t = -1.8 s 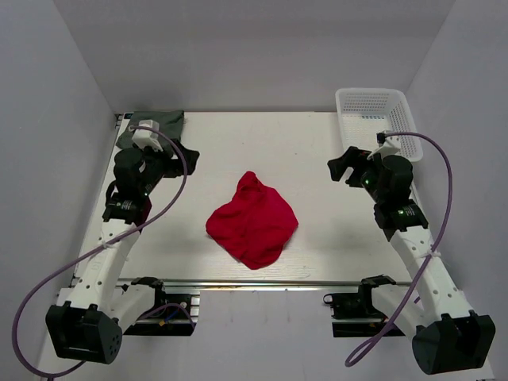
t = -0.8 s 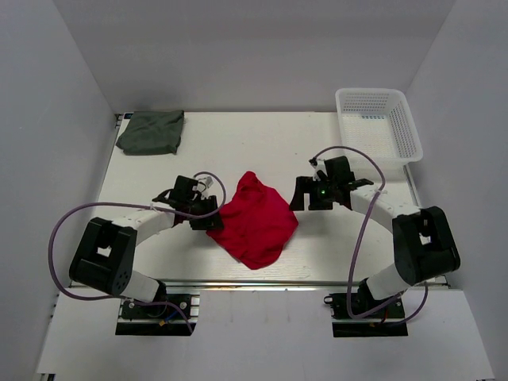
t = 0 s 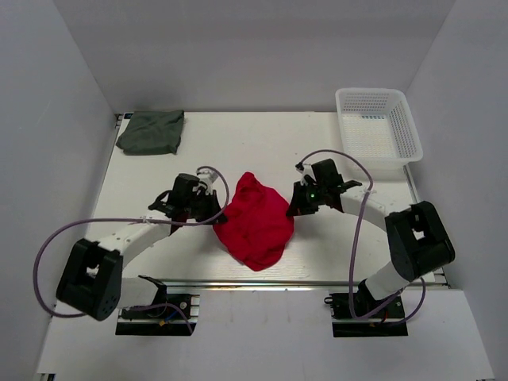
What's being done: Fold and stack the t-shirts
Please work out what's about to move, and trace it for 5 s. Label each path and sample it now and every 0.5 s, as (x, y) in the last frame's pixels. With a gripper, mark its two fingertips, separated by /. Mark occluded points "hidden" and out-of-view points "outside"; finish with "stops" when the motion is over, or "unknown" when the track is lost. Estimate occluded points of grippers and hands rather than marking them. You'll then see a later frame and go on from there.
red t-shirt: (255, 223) (280, 182) (298, 155) (302, 153) (304, 186) stops
robot's left gripper: (227, 219)/(227, 219) (210, 154)/(210, 154) (166, 125)/(166, 125) (142, 126)/(142, 126) (198, 166)/(208, 163) (192, 173)/(216, 169) (222, 170)/(242, 175) (234, 175)/(240, 177) (237, 178)/(237, 178) (235, 163)/(235, 163) (226, 171)/(244, 177)
robot's right gripper: (286, 214)/(286, 214) (327, 147)/(327, 147) (386, 105)/(386, 105) (418, 91)/(418, 91) (315, 119)/(315, 119) (295, 142)/(319, 139) (309, 187)/(333, 190) (317, 206)/(342, 210) (321, 217)/(346, 222) (321, 241)/(343, 245) (328, 240)/(328, 240)

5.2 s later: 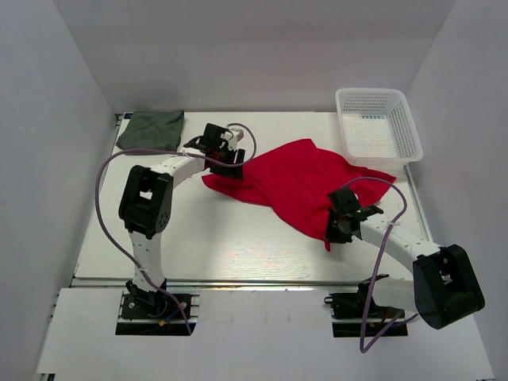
red t-shirt: (305, 187) (304, 186) (301, 181) (282, 169) (275, 168) (261, 208) (335, 275) (346, 289) (347, 291) (349, 290) (350, 288)
robot's left gripper: (229, 174)/(242, 178) (236, 180)/(237, 181) (235, 172)/(235, 172) (211, 121)/(211, 121) (156, 86)/(156, 86) (49, 130)/(49, 130) (139, 110)/(139, 110) (216, 155)/(231, 159) (270, 214)/(286, 228) (293, 276)/(303, 298) (294, 293)/(303, 312)
robot's right gripper: (328, 240)/(328, 240) (329, 240)/(329, 240) (330, 217)/(330, 217) (356, 154)/(356, 154) (398, 115)/(398, 115) (441, 160)/(441, 160) (374, 149)/(374, 149) (341, 166)/(341, 166) (350, 168)/(350, 168) (366, 175)/(366, 175) (373, 176)/(373, 176)

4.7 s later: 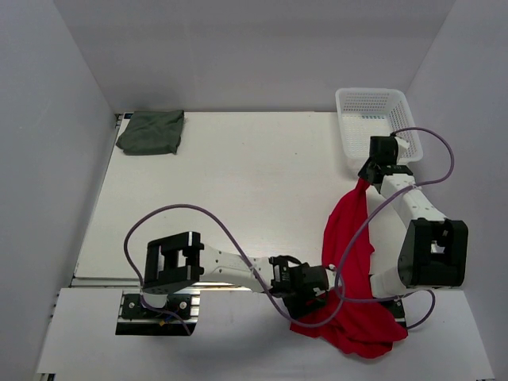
red t-shirt: (350, 289) (351, 288) (343, 277) (306, 222) (294, 181) (292, 160) (279, 141) (273, 161) (263, 195) (255, 198) (254, 197)
robot's left gripper: (291, 292)/(301, 315) (306, 304)/(310, 312) (291, 292)/(291, 292) (248, 207)/(248, 207) (197, 144)/(197, 144) (204, 116)/(204, 116) (163, 74)/(163, 74) (102, 71)/(102, 71) (186, 110)/(188, 110) (178, 107)/(203, 111) (214, 179)/(237, 182)
robot's right gripper: (369, 175)/(369, 175) (373, 178)/(373, 178) (371, 174)/(371, 174) (372, 152)/(372, 152) (401, 114)/(401, 114) (408, 116)/(408, 116) (430, 114)/(430, 114) (458, 117)/(458, 117) (362, 143)/(365, 143) (350, 138)/(374, 140) (329, 158)/(350, 159)

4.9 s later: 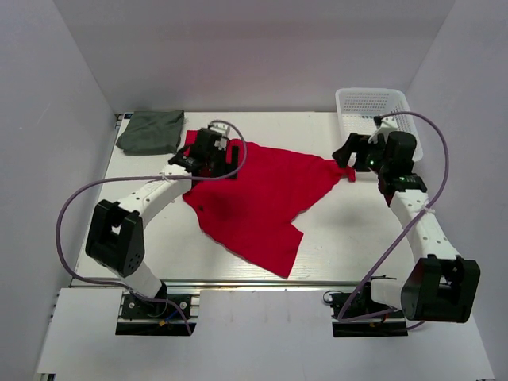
red t-shirt: (255, 198) (249, 193) (240, 190) (229, 189) (229, 189) (229, 188) (229, 187) (230, 183) (237, 170) (251, 161) (249, 164)
robot's left gripper: (211, 168)/(235, 172) (208, 207)/(230, 208) (172, 200)/(194, 194) (206, 187)/(230, 188) (232, 254)/(253, 265) (236, 266)/(240, 268) (230, 257)/(230, 257) (226, 233)/(226, 233) (191, 158)/(191, 158) (124, 99)/(124, 99) (118, 58)/(118, 58)
robot's right gripper: (334, 153)/(355, 154) (314, 179)/(333, 183) (320, 180)/(341, 185) (319, 184)/(342, 186) (317, 187)/(340, 190) (316, 188)/(338, 191) (318, 197)/(332, 198) (324, 190)/(324, 190) (329, 153)/(329, 153) (367, 120)/(367, 120) (412, 112)/(412, 112)

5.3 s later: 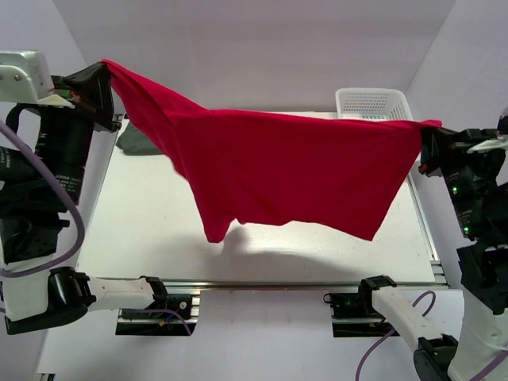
red t-shirt: (271, 160) (266, 188) (277, 202) (262, 169) (231, 158) (266, 183) (273, 214) (267, 207) (265, 197) (266, 175) (277, 151)
robot's left gripper: (108, 58)/(108, 58) (146, 91)/(146, 91) (191, 101)/(191, 101) (167, 89)/(167, 89) (75, 85)/(75, 85) (73, 89)/(73, 89) (78, 101)/(78, 101) (171, 119)/(171, 119) (205, 111)/(205, 111) (197, 92)/(197, 92) (174, 70)/(174, 70)
robot's right gripper: (425, 121)/(425, 121) (428, 137)/(428, 137) (405, 133)/(405, 133) (384, 133)/(384, 133) (388, 115)/(388, 115) (455, 129)/(455, 129) (462, 132)/(462, 132) (394, 130)/(394, 130) (363, 122)/(363, 122) (360, 123)/(360, 123) (379, 105)/(379, 105)

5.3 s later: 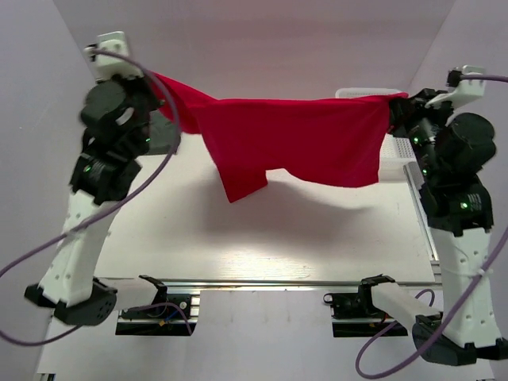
red t-shirt: (286, 138) (268, 158) (264, 199) (253, 207) (252, 193) (256, 185) (256, 183) (256, 183) (261, 193) (263, 198) (263, 198)
robot's left gripper: (143, 70)/(143, 70) (88, 67)/(88, 67) (128, 73)/(128, 73) (175, 123)/(175, 123) (186, 124)/(186, 124) (182, 110)/(195, 108) (190, 108)/(213, 106) (212, 181)/(234, 180) (215, 197)/(236, 198) (215, 204)/(237, 206) (201, 276)/(222, 276)
robot's right gripper: (393, 96)/(393, 96) (443, 102)/(443, 102) (387, 103)/(387, 103) (338, 144)/(338, 144) (327, 140)/(327, 140) (318, 117)/(332, 118) (300, 107)/(322, 104) (301, 177)/(322, 180) (305, 191)/(325, 198) (324, 190)/(347, 199) (334, 213)/(357, 223)

